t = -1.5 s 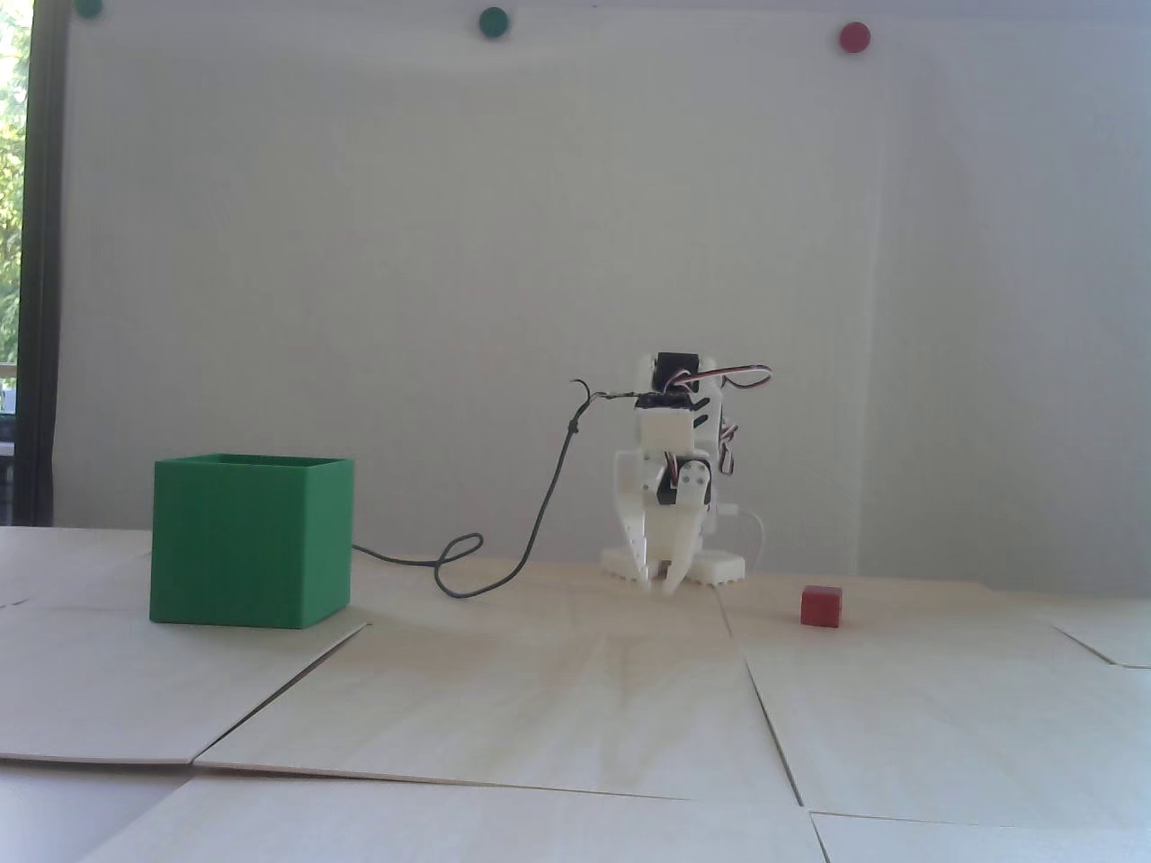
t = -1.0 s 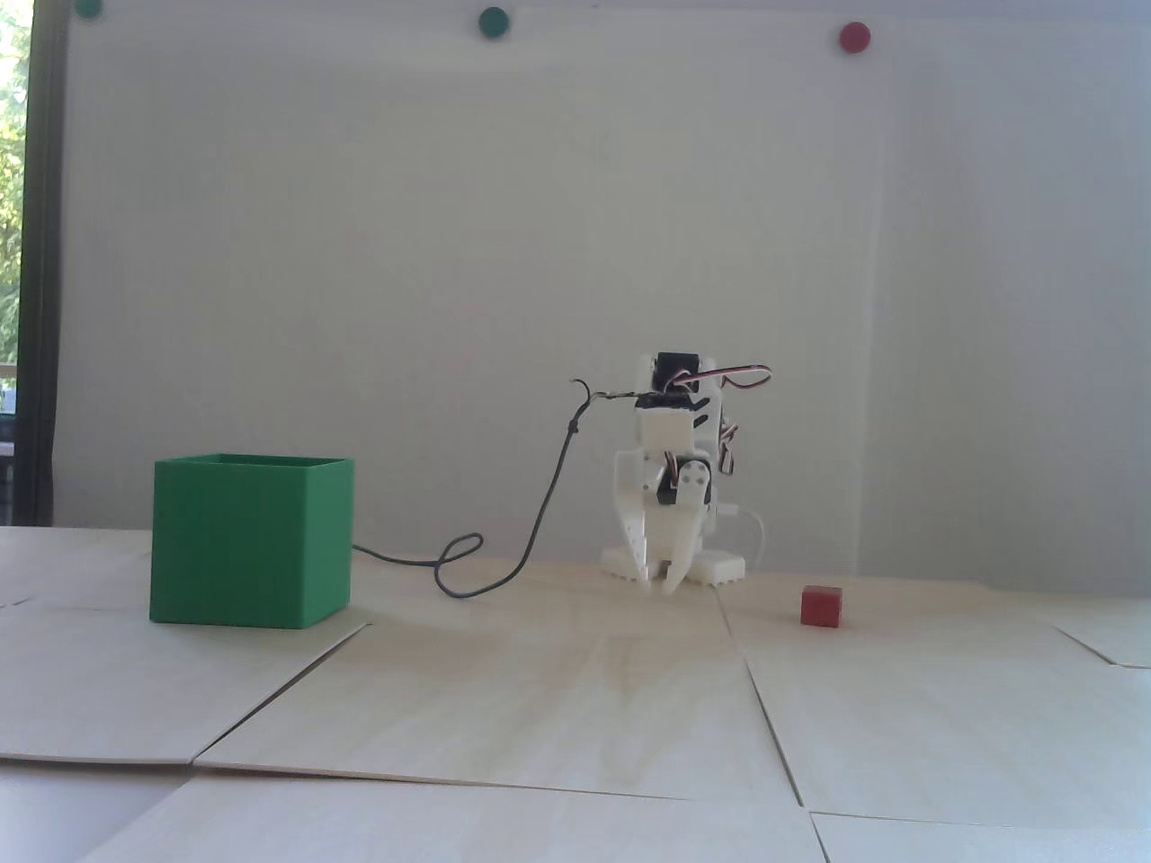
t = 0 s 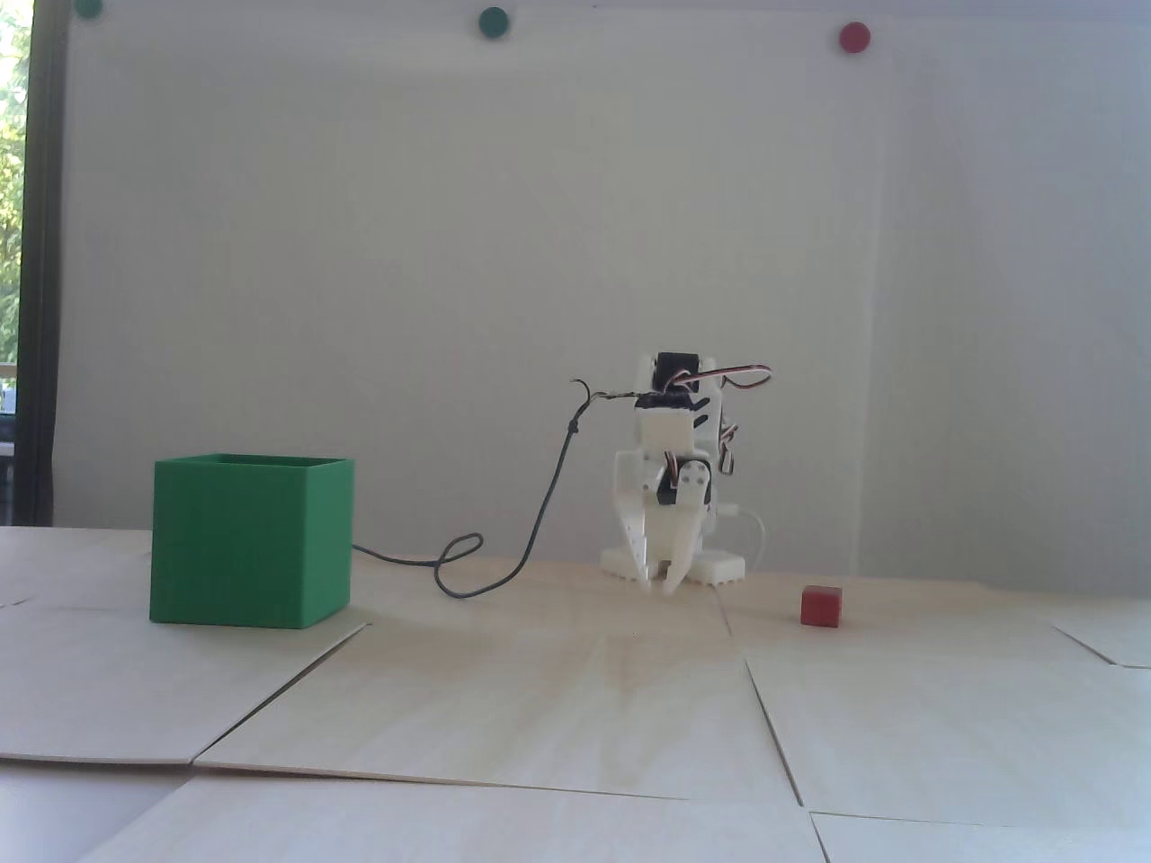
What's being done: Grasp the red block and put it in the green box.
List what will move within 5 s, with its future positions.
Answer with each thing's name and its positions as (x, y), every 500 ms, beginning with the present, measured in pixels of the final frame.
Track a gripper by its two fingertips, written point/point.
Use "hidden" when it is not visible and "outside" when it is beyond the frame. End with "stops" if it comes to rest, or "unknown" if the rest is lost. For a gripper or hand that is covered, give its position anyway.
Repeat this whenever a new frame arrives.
gripper: (664, 574)/(664, 574) (664, 574)/(664, 574) (664, 574)/(664, 574) (664, 574)/(664, 574) (664, 574)/(664, 574) (755, 577)/(755, 577) (797, 525)/(811, 513) (851, 518)/(870, 511) (886, 585)/(905, 588) (851, 586)/(858, 589) (834, 537)/(839, 538)

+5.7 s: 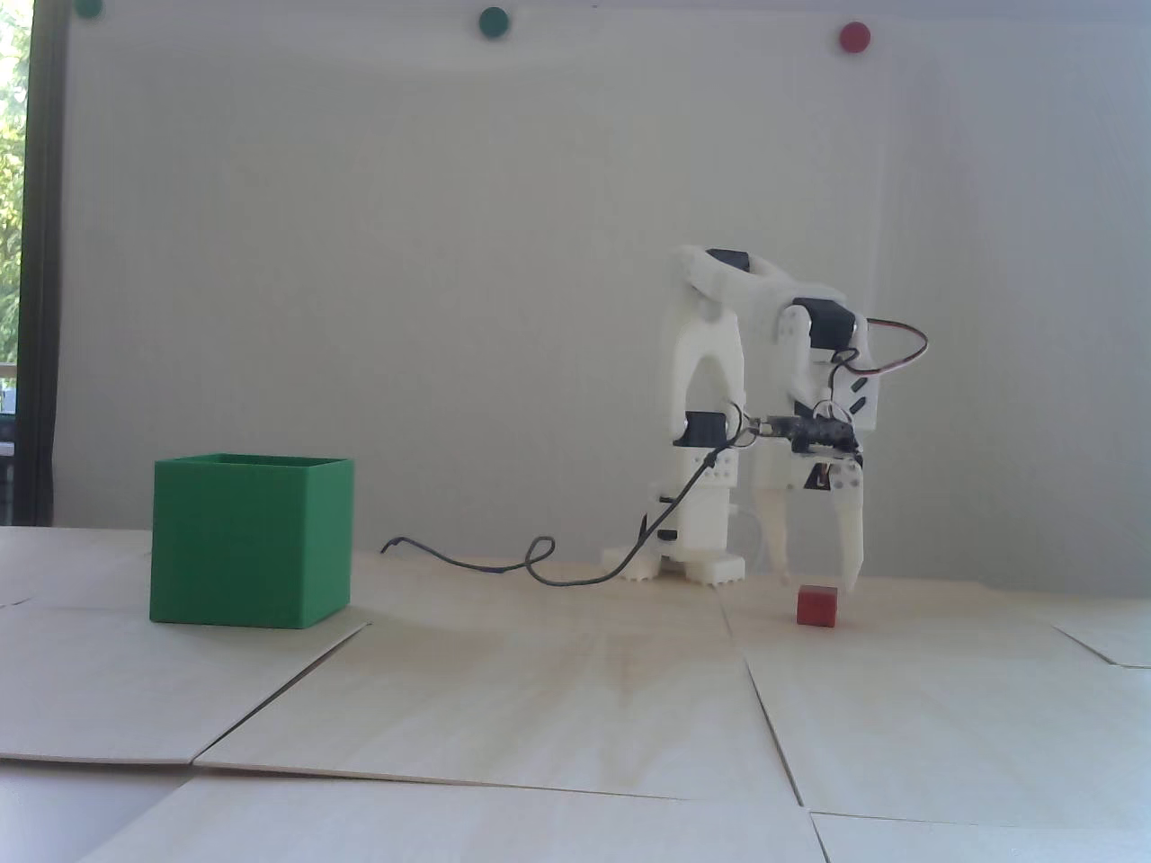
small red block: (817, 606) (803, 596) (789, 586) (635, 311) (369, 200) (382, 358) (337, 326) (288, 280) (299, 279) hidden hidden
gripper: (817, 588)/(822, 592) (810, 601)/(813, 604) (798, 581)/(798, 583) (641, 303)/(633, 292) (406, 219)/(397, 205) (409, 366)/(398, 355) (317, 306)/(309, 293) (319, 276)/(313, 261) (329, 276)/(307, 228) (330, 275)/(297, 205) (387, 303)/(387, 303)

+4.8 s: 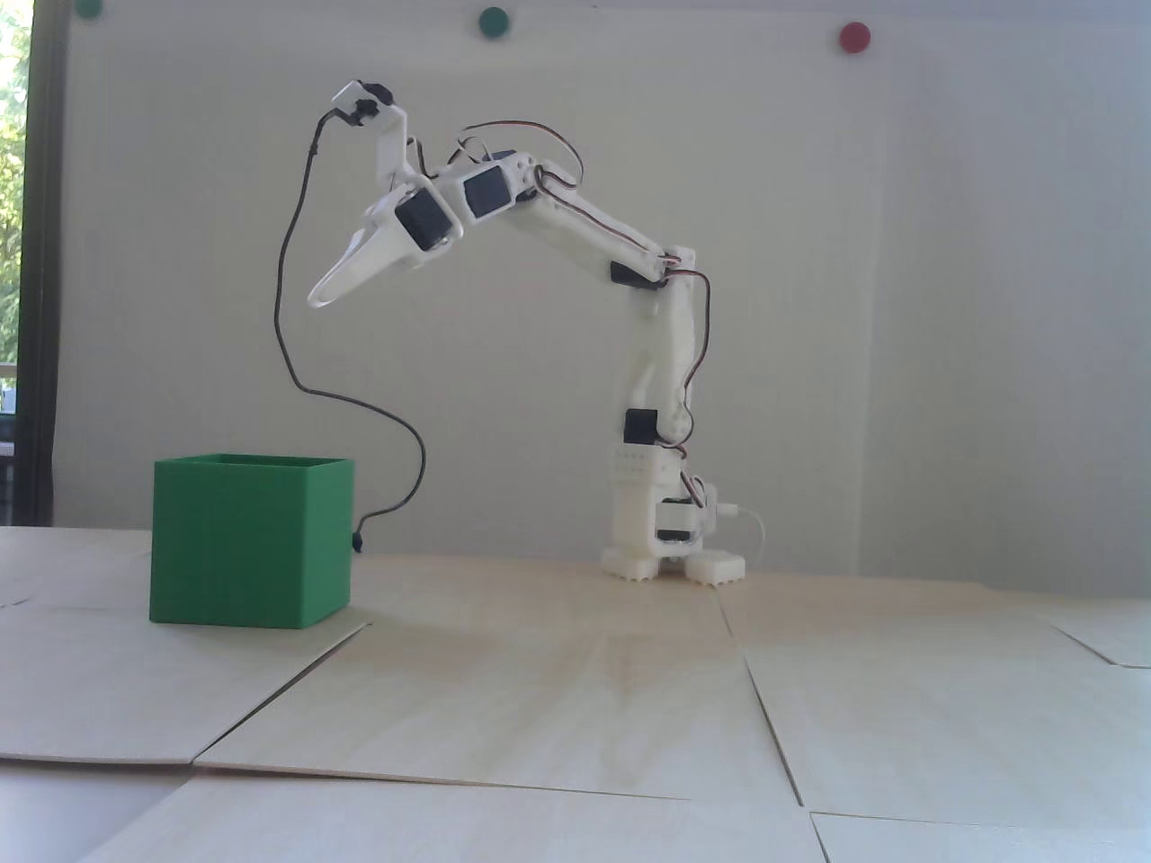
gripper: (343, 274)/(342, 272) (595, 348)/(594, 348) (691, 437)/(691, 437) (682, 557)/(682, 556) (677, 586)/(677, 586) stops

